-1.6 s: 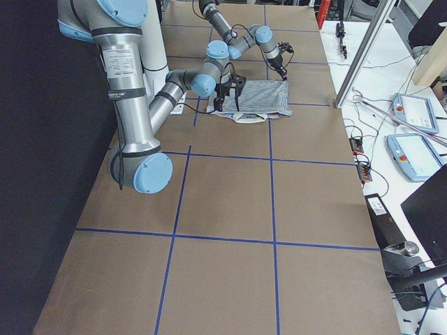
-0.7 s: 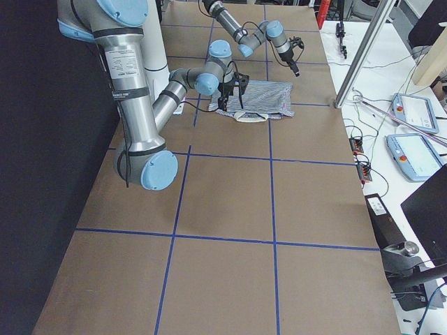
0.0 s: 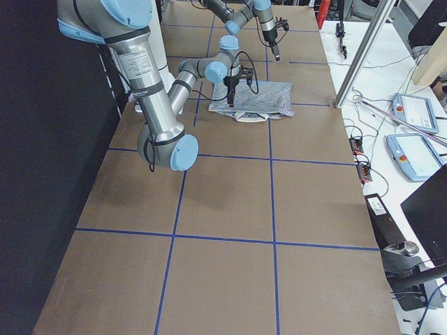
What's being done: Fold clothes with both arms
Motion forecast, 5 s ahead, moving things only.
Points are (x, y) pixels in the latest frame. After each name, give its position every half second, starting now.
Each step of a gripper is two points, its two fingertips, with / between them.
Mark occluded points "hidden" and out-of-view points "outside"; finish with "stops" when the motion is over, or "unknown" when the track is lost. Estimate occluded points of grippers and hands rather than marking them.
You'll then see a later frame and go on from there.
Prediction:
robot's left gripper: (274, 54)/(278, 61) (265, 48)/(268, 55) (263, 49)/(265, 56) stops
robot's right gripper: (233, 94)/(232, 107) (225, 95)/(225, 105) (221, 99)/(220, 107) (217, 102)/(217, 110) (216, 105)/(217, 112) (215, 109)/(216, 115) (217, 116)/(218, 122) (224, 110)/(226, 116) (234, 103)/(237, 110) (230, 108)/(234, 115) (229, 111)/(232, 117)

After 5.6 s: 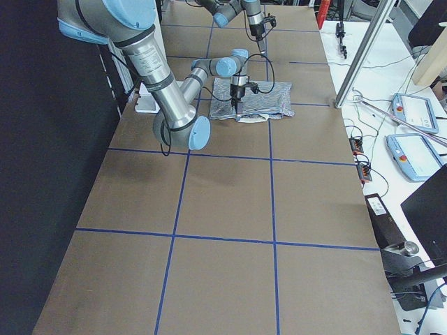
robot's left gripper: (262, 52)/(264, 58) (262, 52)/(264, 58) (261, 51)/(263, 57) (263, 47)/(265, 53) (264, 42)/(265, 48) stops
robot's right gripper: (234, 114)/(237, 121) (240, 117)/(244, 125) (263, 102)/(267, 110) (265, 103)/(270, 110) (261, 106)/(266, 113) (259, 110)/(264, 116) (258, 111)/(263, 118) (266, 121)/(272, 128) (276, 121)/(283, 129) (277, 103)/(283, 113) (280, 104)/(285, 113)

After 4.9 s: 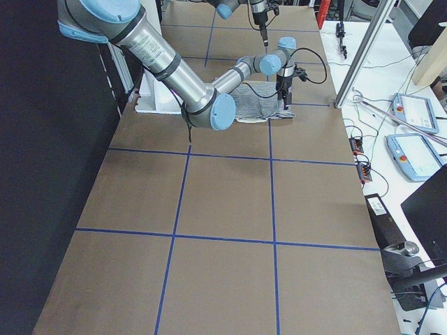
robot's left gripper: (265, 41)/(267, 47) (266, 39)/(267, 45) (266, 39)/(267, 45) (265, 39)/(266, 45) (246, 55)/(251, 60) (221, 70)/(229, 77) (211, 75)/(218, 83) (211, 77)/(219, 84) (212, 78)/(219, 85) (214, 81)/(217, 84) (216, 82)/(216, 82)
robot's right gripper: (279, 101)/(285, 110) (279, 112)/(284, 121) (280, 118)/(285, 127) (278, 111)/(283, 121) (259, 105)/(261, 117) (245, 97)/(243, 109) stops

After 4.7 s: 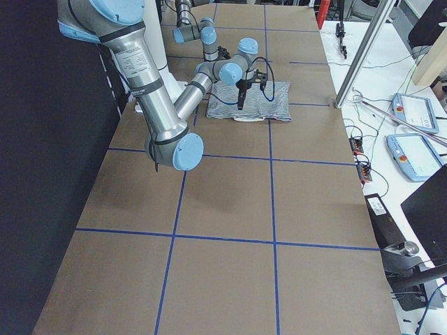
robot's right gripper: (242, 97)/(240, 109) (241, 96)/(238, 108) (232, 94)/(223, 104) (223, 95)/(212, 103) (225, 99)/(213, 106) (224, 104)/(212, 110) (219, 106)/(207, 112) (218, 106)/(206, 112) (217, 107)/(208, 111) (216, 107)/(209, 111) (213, 107)/(212, 108)

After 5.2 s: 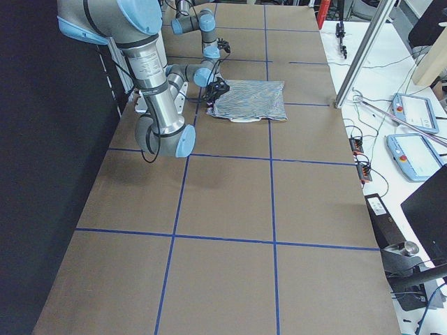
striped shirt with white collar: (246, 98) (243, 98) (241, 97) (239, 96) (243, 97) (248, 97) (256, 98) (259, 99) stops
robot's left gripper: (215, 77)/(216, 78) (213, 76)/(213, 76) (203, 73)/(203, 73) (206, 71)/(207, 72) (217, 69)/(217, 69) (226, 68)/(227, 68) (254, 65)/(257, 67) (263, 61)/(269, 66) (261, 62)/(268, 67) (262, 59)/(268, 64) (262, 53)/(268, 58)
robot's right gripper: (213, 106)/(212, 106) (214, 101)/(213, 101) (208, 99)/(208, 100) (211, 98)/(211, 98) (221, 97)/(220, 98) (232, 97)/(231, 97) (266, 94)/(265, 95) (286, 95)/(280, 103) (285, 90)/(277, 101) (269, 93)/(268, 103) (271, 101)/(274, 108)

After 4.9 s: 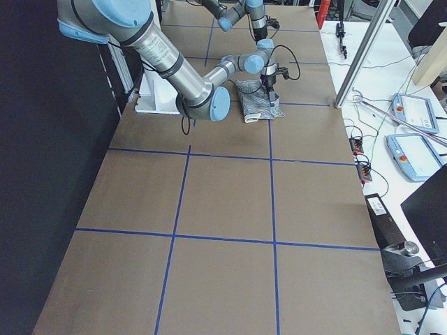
robot's left gripper: (262, 54)/(268, 59) (262, 53)/(268, 58) (262, 59)/(268, 64) (260, 71)/(266, 77) (261, 77)/(265, 82) (263, 80)/(265, 83) (266, 81)/(266, 81) (269, 78)/(269, 78) (271, 76)/(271, 76) (272, 71)/(275, 75) (279, 46)/(282, 53)
robot's right gripper: (269, 99)/(272, 107) (285, 108)/(290, 115) (298, 107)/(304, 114) (300, 98)/(305, 109) (299, 98)/(305, 109) (299, 98)/(305, 109) (299, 99)/(304, 110) (299, 100)/(304, 112) (299, 101)/(304, 113) (300, 102)/(304, 114) (302, 113)/(307, 127)

